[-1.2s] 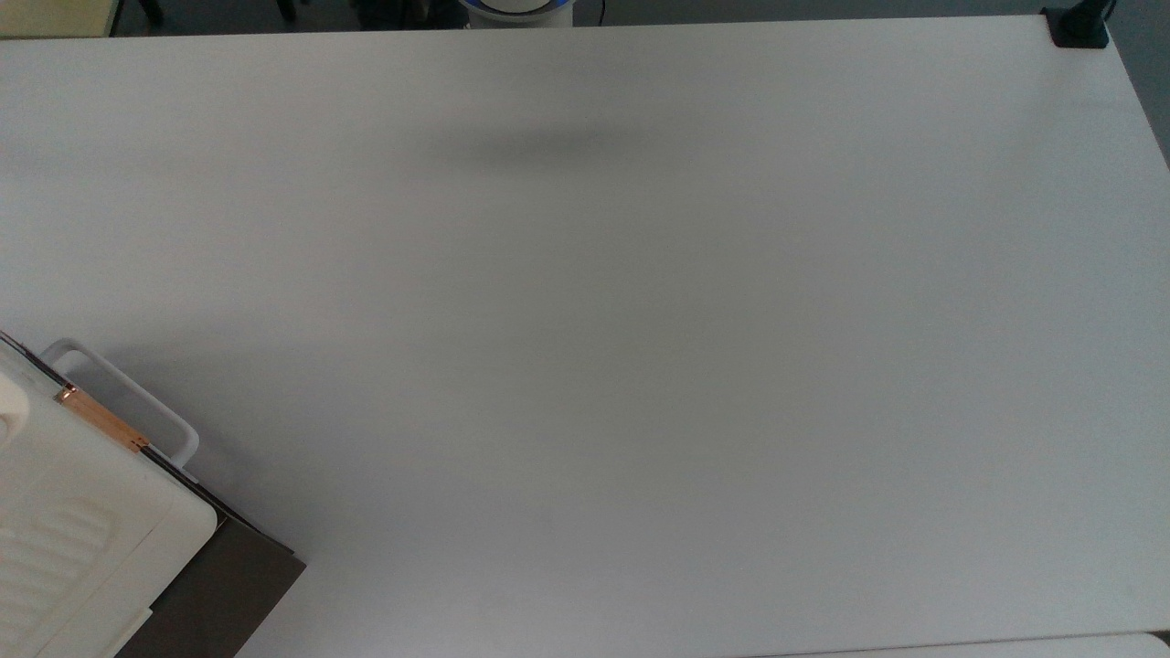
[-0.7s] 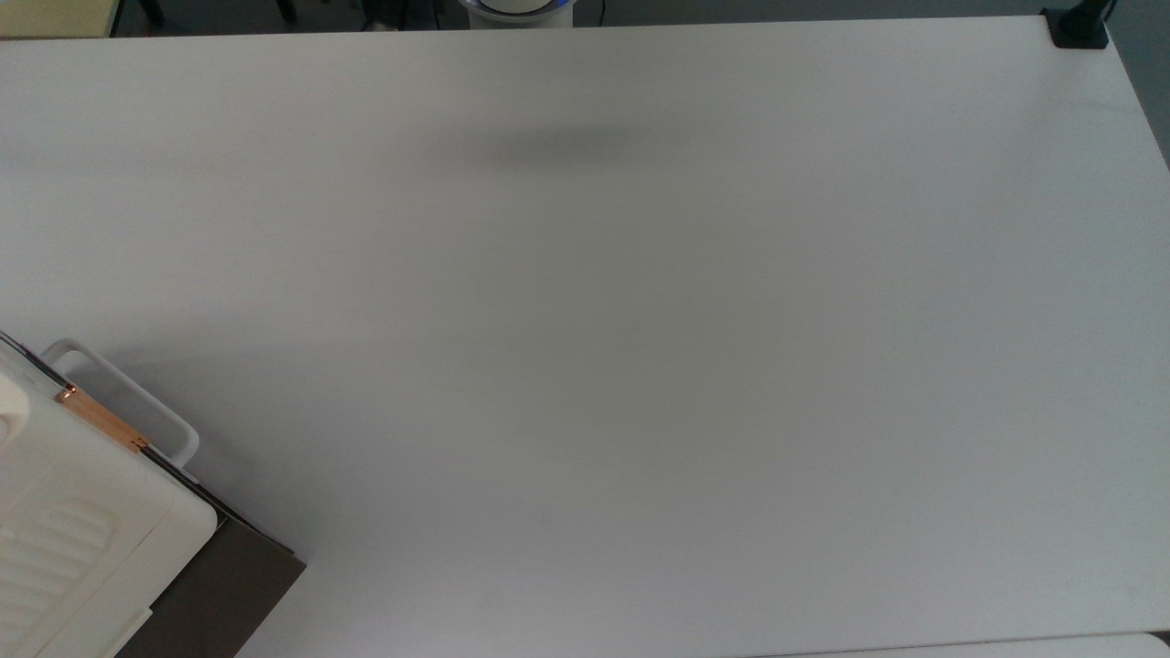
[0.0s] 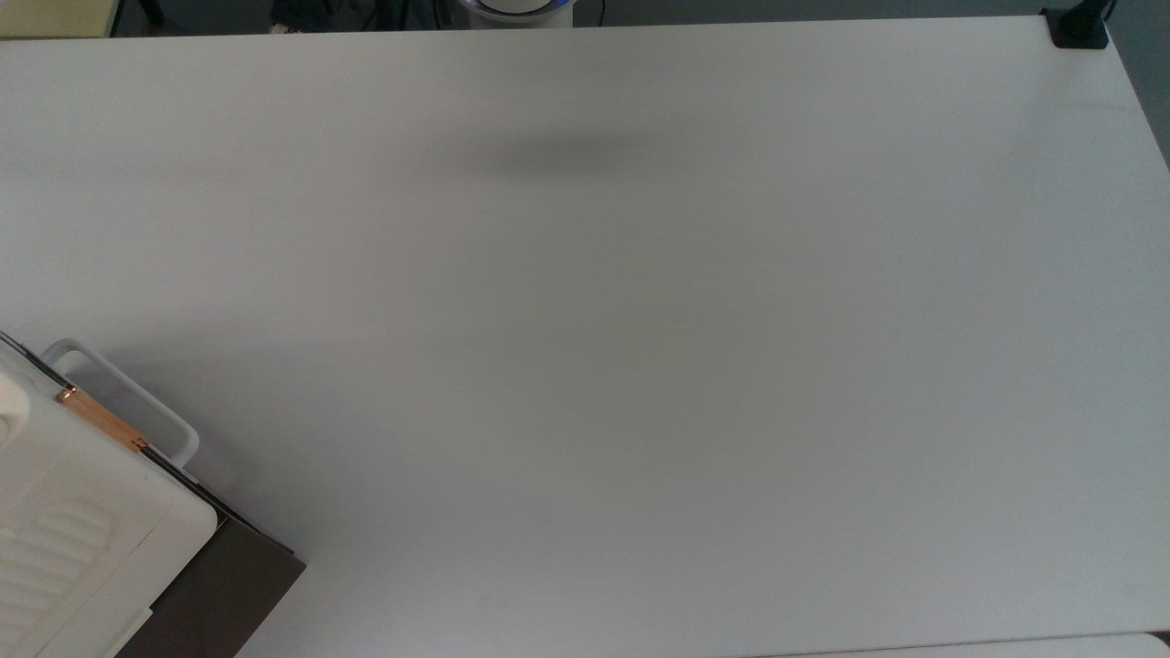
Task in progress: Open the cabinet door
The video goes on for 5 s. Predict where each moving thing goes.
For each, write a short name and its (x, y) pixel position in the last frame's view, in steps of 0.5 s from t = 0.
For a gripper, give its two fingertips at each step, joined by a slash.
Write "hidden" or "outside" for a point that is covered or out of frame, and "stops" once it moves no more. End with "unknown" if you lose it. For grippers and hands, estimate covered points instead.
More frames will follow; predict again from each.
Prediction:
cream cabinet door with copper handle: (73, 406) (73, 406) (73, 406) (73, 406) (73, 406) (71, 408) (72, 397) (85, 341) (99, 256) (101, 180) (86, 125)
gripper: (340, 19)/(445, 26) (307, 132)/(417, 146) (239, 281)/(342, 314) (82, 365)/(172, 411) (49, 407)/(126, 455) (82, 437)/(106, 452) (90, 425)/(111, 438) (148, 359)/(170, 369) (199, 267)/(225, 277) (213, 132)/(305, 152) (330, 13)/(427, 16)

